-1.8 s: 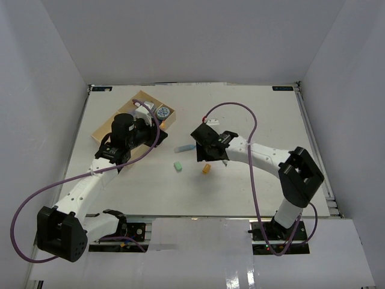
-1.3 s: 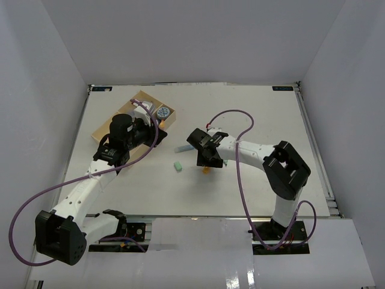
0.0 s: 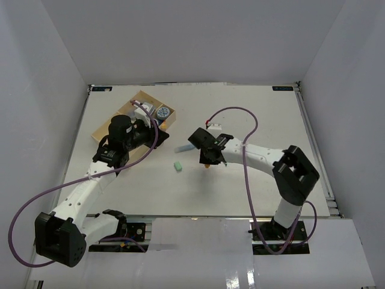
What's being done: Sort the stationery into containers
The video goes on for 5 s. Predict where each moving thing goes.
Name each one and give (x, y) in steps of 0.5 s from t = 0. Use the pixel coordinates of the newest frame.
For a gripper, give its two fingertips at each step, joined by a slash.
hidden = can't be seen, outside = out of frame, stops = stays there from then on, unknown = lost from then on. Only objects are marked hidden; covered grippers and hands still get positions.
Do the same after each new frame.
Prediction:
orange cap: (207, 164) (199, 113) (184, 112) (169, 111) (167, 112) (167, 114) (168, 116) (169, 117) (170, 117) (172, 119) (175, 122)
orange highlighter body: (163, 131) (170, 133) (168, 131) (167, 130) (166, 129) (166, 130) (166, 130) (166, 131) hidden hidden (174, 137)
robot's left gripper: (167, 133)/(169, 134) (174, 135)/(176, 136) (175, 132)/(177, 134) (172, 130)/(174, 132) (171, 129)/(173, 131) (171, 131)/(173, 133) (172, 130)/(174, 132) (174, 129)/(175, 131) (175, 128)/(177, 130) (177, 132)/(179, 134) (179, 133)/(181, 134)
robot's right gripper: (205, 160)/(210, 161) (195, 112)/(201, 111) (181, 105)/(186, 103) (164, 111)/(169, 108) (162, 111)/(167, 109) (163, 115)/(168, 113) (162, 117)/(167, 115) (165, 118)/(170, 116) (166, 119)/(171, 116) (168, 123)/(173, 121) (171, 125)/(175, 122)

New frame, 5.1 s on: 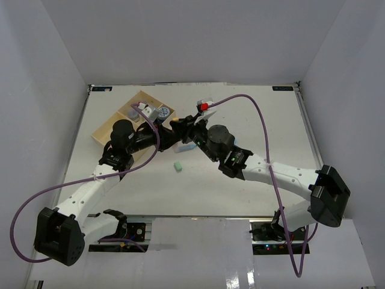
orange cap: (176, 122) (175, 123) (175, 124) (172, 130) (169, 136) (169, 139) (165, 138) hidden hidden (121, 137) hidden
orange highlighter body: (174, 137) (175, 138) (175, 138) (172, 145) (169, 151) (169, 153) (166, 153) (130, 140) (126, 139) (128, 141) hidden
robot's left gripper: (179, 133)/(181, 134) (179, 133)/(181, 134) (180, 134)/(181, 135) (176, 140)/(178, 141) (174, 148)/(175, 149) (174, 149)/(176, 150) (171, 150)/(173, 150) (132, 132)/(134, 131) (119, 139)/(123, 136) (115, 135)/(126, 126) (163, 116)/(177, 124)
robot's right gripper: (171, 125)/(176, 123) (170, 126)/(175, 124) (171, 128)/(176, 126) (167, 130)/(172, 128) (162, 141)/(171, 136) (157, 137)/(175, 127) (188, 110)/(209, 105) (227, 140)/(246, 137) (225, 149)/(245, 145) (223, 158)/(242, 153) (223, 158)/(242, 153)

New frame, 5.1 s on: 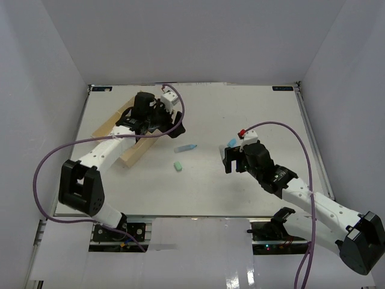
blue highlighter body: (185, 148) (185, 148) (185, 148) (185, 148) (188, 148) (192, 146) (191, 139) stops
robot's left gripper: (173, 121)/(185, 130) (179, 140)/(189, 149) (180, 146)/(187, 153) (181, 148)/(187, 153) (183, 150)/(187, 153) (188, 147)/(192, 150) (186, 145)/(189, 148) (187, 141)/(190, 144) stops
robot's right gripper: (224, 160)/(242, 155) (225, 166)/(243, 160) (224, 167)/(242, 161) (222, 168)/(240, 162) (219, 168)/(237, 162) (212, 164)/(228, 161) (197, 140)/(211, 139) (189, 137)/(201, 137) (188, 134)/(196, 133) (189, 133)/(192, 133) (189, 133)/(191, 133)

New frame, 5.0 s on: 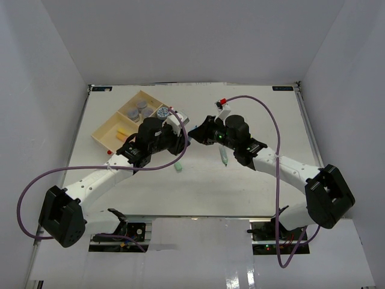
blue highlighter body: (190, 136) (195, 140) (196, 146) (195, 150) (194, 149) (193, 148) (192, 148) (185, 136) (174, 128) stops
robot's left gripper: (187, 139)/(191, 143) (183, 137)/(194, 150) (192, 143)/(197, 158) (197, 149)/(199, 160) (198, 150)/(200, 158) (199, 153)/(200, 156) (199, 152)/(199, 155) (192, 143)/(194, 145) (178, 133)/(181, 135) stops
robot's right gripper: (189, 133)/(191, 133) (194, 134)/(196, 133) (193, 147)/(194, 144) (192, 147)/(193, 145) (191, 147)/(191, 144) (190, 146)/(190, 143) (190, 154)/(193, 137) (207, 139)/(220, 125) (225, 137)/(244, 132) (227, 130)/(246, 128) (231, 138)/(250, 137)

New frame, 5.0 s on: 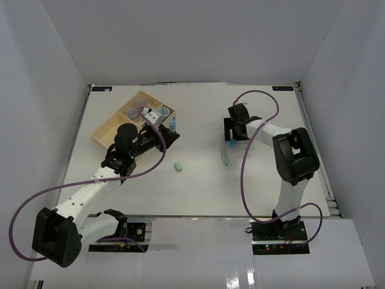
blue cap: (232, 143) (234, 146) (233, 148) (233, 148) (233, 148) (233, 148) (233, 148) (233, 148) hidden (180, 111) (176, 111)
robot's right gripper: (232, 138)/(250, 137) (235, 140)/(254, 140) (238, 145)/(257, 145) (241, 145)/(261, 143) (230, 142)/(244, 135) (229, 147)/(237, 141) (228, 150)/(234, 146) (231, 146)/(234, 143) (198, 110)/(203, 107) (177, 111)/(182, 109) (174, 107)/(179, 104)

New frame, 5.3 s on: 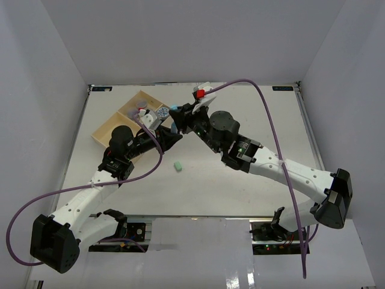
blue highlighter body: (174, 129) (174, 131) (175, 132) (175, 128) (173, 129) (171, 132) (172, 134) (172, 137) (174, 137) (172, 136) (170, 134)
blue cap: (174, 110) (173, 117) (176, 118) (177, 115) (174, 116) (172, 120) (173, 122) (174, 123) (176, 124) (173, 123) (170, 121)
robot's left gripper: (181, 133)/(182, 135) (181, 134)/(182, 137) (182, 135)/(184, 137) (184, 128)/(186, 130) (180, 130)/(181, 132) (178, 135)/(179, 137) (176, 136)/(178, 138) (178, 139)/(180, 140) (182, 140)/(183, 142) (181, 138)/(183, 139) (162, 133)/(164, 133)
robot's right gripper: (170, 110)/(176, 108) (171, 117)/(176, 115) (172, 119)/(177, 116) (175, 114)/(180, 112) (171, 118)/(176, 116) (168, 122)/(173, 120) (168, 125)/(173, 123) (170, 125)/(175, 124) (170, 134)/(182, 129) (173, 139)/(192, 130) (204, 145)/(224, 138)

